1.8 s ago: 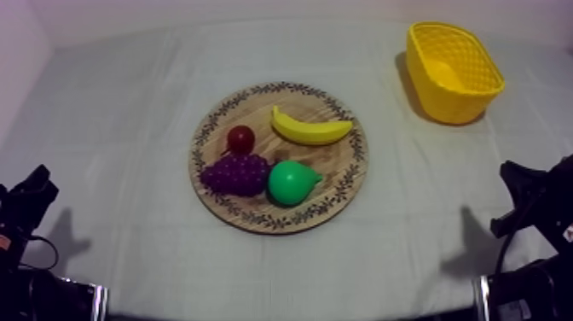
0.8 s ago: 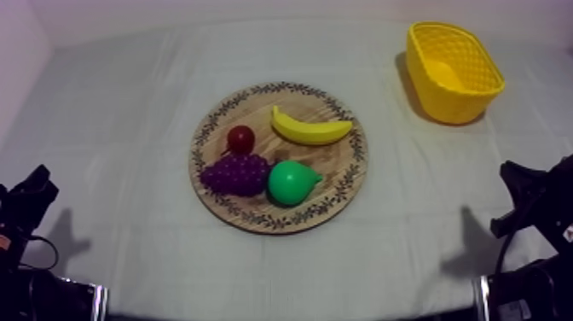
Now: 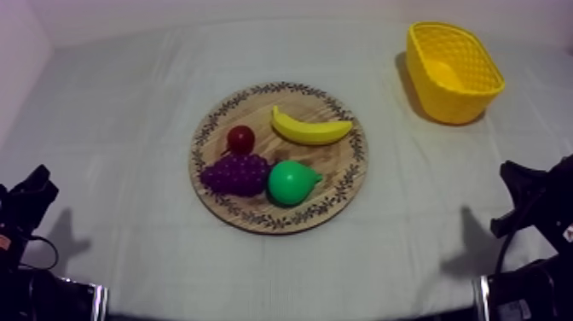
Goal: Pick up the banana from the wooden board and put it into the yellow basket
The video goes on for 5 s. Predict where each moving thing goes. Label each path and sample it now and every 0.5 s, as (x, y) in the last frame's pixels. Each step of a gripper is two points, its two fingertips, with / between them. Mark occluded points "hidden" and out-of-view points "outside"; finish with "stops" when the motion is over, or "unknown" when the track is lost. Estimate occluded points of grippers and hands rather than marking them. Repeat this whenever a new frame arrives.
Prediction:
robot's right gripper: (504, 167)/(504, 167) (504, 167)/(504, 167) (504, 167)/(505, 166) (504, 167)/(505, 166) (509, 151)/(510, 150) (510, 89)/(511, 89) (491, 31)/(492, 30) (457, 4)/(458, 3) (416, 2)/(416, 1) (366, 34)/(367, 33) (355, 34)/(358, 29)

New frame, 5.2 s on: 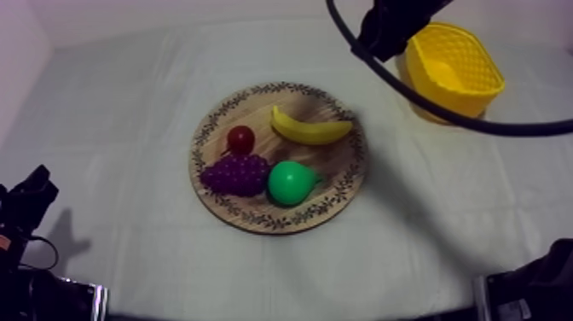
yellow toy banana: (310, 131) (310, 131) (310, 131) (310, 131) (309, 130) (315, 108) (327, 72) (367, 34) (423, 18) (458, 36) (462, 69)
robot's right gripper: (356, 52)/(370, 24) (347, 86)/(368, 34) (330, 133)/(342, 81) (310, 145)/(320, 99) (300, 149)/(310, 110) (301, 141)/(305, 126) (306, 105)/(311, 91) (344, 39)/(356, 28) (397, 6)/(411, 1) (447, 16)/(460, 15) (445, 56)/(471, 53)

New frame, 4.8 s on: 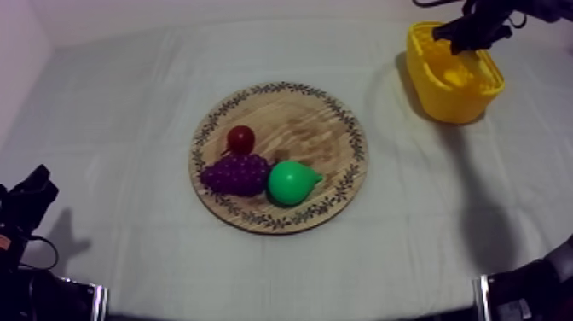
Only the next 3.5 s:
yellow toy banana: (467, 59) (454, 82) stops
robot's right gripper: (450, 49)/(464, 47) (449, 47)/(479, 44) (490, 41)/(494, 40) (494, 86)/(496, 85) (495, 145)/(497, 143) (508, 162)/(508, 161) stops

